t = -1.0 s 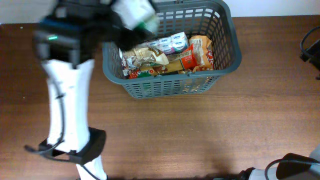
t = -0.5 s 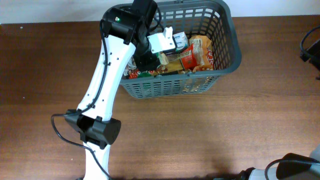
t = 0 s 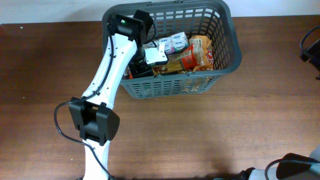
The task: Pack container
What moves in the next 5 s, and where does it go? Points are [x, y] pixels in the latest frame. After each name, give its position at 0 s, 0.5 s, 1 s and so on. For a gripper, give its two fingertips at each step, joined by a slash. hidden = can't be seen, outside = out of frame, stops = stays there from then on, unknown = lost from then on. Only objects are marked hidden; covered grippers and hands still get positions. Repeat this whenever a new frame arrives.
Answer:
robot's left gripper: [140, 70]/[146, 82] [137, 65]/[146, 85] [131, 38]/[148, 59] outside/[93, 7] outside/[29, 38] [19, 64]/[44, 50] [19, 64]/[44, 50] [20, 64]/[45, 50] [20, 64]/[45, 50] [20, 64]/[45, 50] [44, 43]/[72, 34]
robot's right gripper: [304, 54]/outside [304, 54]/outside [304, 54]/outside [304, 54]/outside [304, 54]/outside [277, 48]/[303, 64] [272, 82]/[304, 91] [239, 111]/[264, 117] stops

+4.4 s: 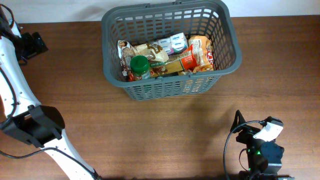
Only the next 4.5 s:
robot's left gripper: [20, 64]/[45, 50] [35, 54]/[61, 43] [25, 34]/[65, 25] [57, 103]/[87, 95] [74, 118]/[101, 112] stops

